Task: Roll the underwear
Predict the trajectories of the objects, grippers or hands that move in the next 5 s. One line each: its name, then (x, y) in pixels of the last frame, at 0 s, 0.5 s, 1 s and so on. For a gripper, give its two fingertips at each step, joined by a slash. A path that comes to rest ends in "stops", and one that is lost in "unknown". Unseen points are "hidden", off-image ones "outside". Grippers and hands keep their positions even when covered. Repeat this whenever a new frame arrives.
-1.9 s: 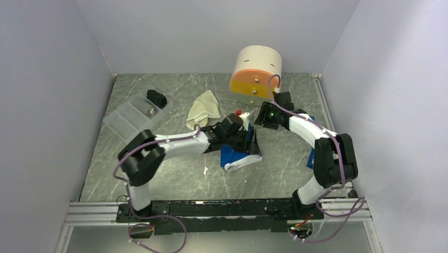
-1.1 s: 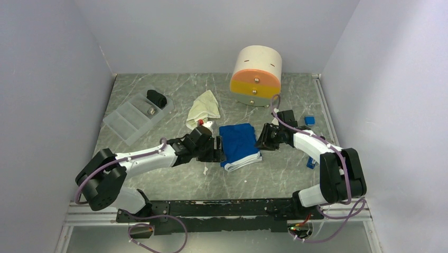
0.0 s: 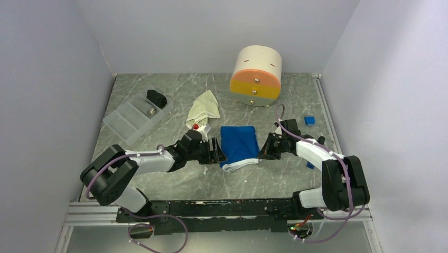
robot's left gripper: (217, 160)/(227, 159) (221, 168)/(227, 167) (223, 168)/(228, 168) (227, 167)/(227, 167) (225, 169)/(225, 169) (223, 171)/(223, 171) (222, 172)/(222, 172) (220, 175)/(220, 175) (217, 174)/(220, 174) stops
robot's right gripper: (257, 156)/(257, 156) (260, 156)/(261, 156) (259, 138)/(260, 138) (250, 130)/(250, 130) (248, 130)/(249, 130) (223, 128)/(224, 128) (220, 132)/(220, 132) (221, 131)/(221, 131) (229, 120)/(235, 120) (248, 138)/(250, 138) (251, 136)/(257, 136)

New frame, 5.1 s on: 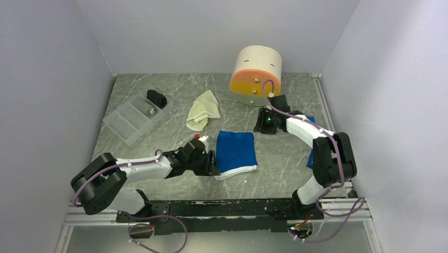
robot's left gripper: (212, 173)/(220, 173) (218, 163)/(226, 165) (237, 160)/(245, 164) (255, 159)/(264, 166) (256, 164)/(263, 170) (254, 163)/(261, 169) (255, 165)/(259, 170) (258, 167)/(258, 167) (253, 169)/(253, 169) (251, 165)/(251, 165) (245, 162)/(245, 162)
robot's right gripper: (254, 131)/(261, 132) (250, 135)/(256, 137) (250, 135)/(252, 136) (251, 137)/(252, 137) (252, 137)/(253, 137) (253, 137)/(253, 137) (253, 137)/(253, 138) (253, 137)/(253, 138) (253, 135)/(253, 135) (251, 133)/(251, 133) (247, 127)/(247, 128)

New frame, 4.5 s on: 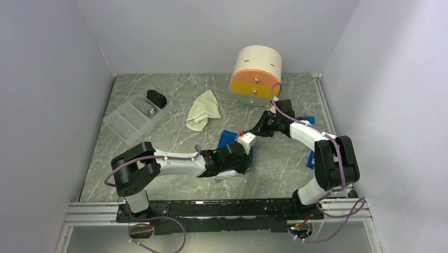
blue underwear with white waistband: (234, 154) (232, 153) (228, 152) (227, 152) (226, 152) (226, 152) (226, 152) (225, 152) (225, 152) (223, 156) (219, 162)
robot's left gripper: (251, 165)/(251, 165) (246, 161)/(246, 161) (237, 156)/(237, 156) (230, 158)/(230, 158) (224, 161)/(224, 161) (217, 159)/(222, 159) (214, 160)/(221, 160) (215, 160)/(219, 161) (208, 157)/(221, 157) (192, 156)/(207, 156) (182, 166)/(199, 164)
robot's right gripper: (251, 132)/(251, 133) (245, 127)/(246, 127) (236, 124)/(237, 125) (228, 127)/(229, 127) (223, 130)/(225, 130) (222, 123)/(227, 124) (228, 133)/(230, 133) (231, 146)/(237, 147) (232, 163)/(238, 165) (229, 168)/(231, 169) (213, 182)/(216, 183)

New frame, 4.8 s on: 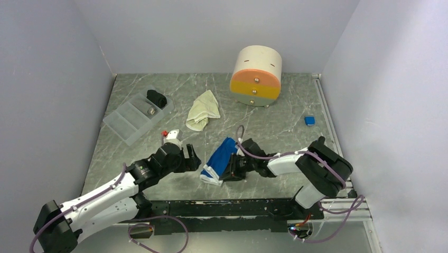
blue underwear with white waistband: (219, 161) (218, 163) (216, 164) (217, 163) (218, 161) (221, 157) (223, 153) (225, 155) stops
robot's left gripper: (184, 162)/(200, 161) (185, 175)/(199, 172) (194, 181)/(201, 178) (198, 178)/(199, 178) (193, 165)/(193, 165) (195, 152)/(195, 152) (205, 144)/(205, 145) (208, 130)/(215, 137) (194, 134)/(207, 137) (205, 149)/(216, 146) (211, 143)/(214, 143)
robot's right gripper: (219, 179)/(222, 180) (213, 175)/(220, 177) (226, 163)/(234, 165) (229, 153)/(236, 155) (221, 135)/(229, 134) (215, 139)/(224, 138) (224, 146)/(232, 146) (230, 159)/(238, 160) (233, 165)/(240, 168) (233, 169)/(239, 172) (234, 170)/(240, 173)

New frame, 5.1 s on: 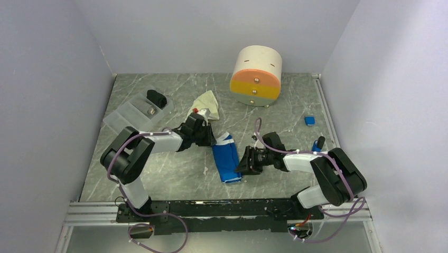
robot's left gripper: (213, 142)/(216, 142) (211, 140)/(219, 141) (199, 140)/(213, 141) (201, 160)/(211, 160) (199, 161)/(210, 160) (195, 162)/(207, 160) (196, 165)/(209, 163) (201, 168)/(213, 167) (204, 171)/(213, 169) (206, 177)/(217, 174) (216, 176)/(224, 174)
robot's right gripper: (234, 171)/(240, 173) (236, 172)/(243, 174) (234, 145)/(236, 146) (226, 144)/(228, 144) (220, 137)/(221, 137) (212, 138)/(214, 138) (221, 134)/(230, 134) (233, 170)/(242, 174) (235, 174)/(237, 175) (234, 175)/(234, 176) (233, 175)/(234, 176)

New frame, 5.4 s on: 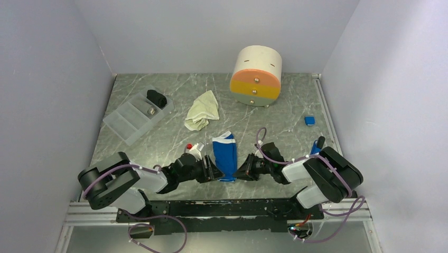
blue underwear with white waistband: (225, 157) (225, 157) (219, 159) (214, 160) (216, 163) stops
robot's left gripper: (218, 177)/(225, 175) (220, 178)/(222, 177) (215, 179)/(215, 179) (202, 177)/(202, 177) (206, 181)/(206, 181) (204, 184)/(204, 184) stops
robot's right gripper: (233, 175)/(233, 176) (231, 175)/(233, 177) (229, 153)/(235, 151) (220, 179)/(220, 170) (218, 191)/(215, 183) (217, 195)/(213, 188) (216, 196)/(212, 188) (215, 193)/(212, 187) (214, 193)/(210, 184) (217, 192)/(214, 184) (216, 192)/(213, 187)

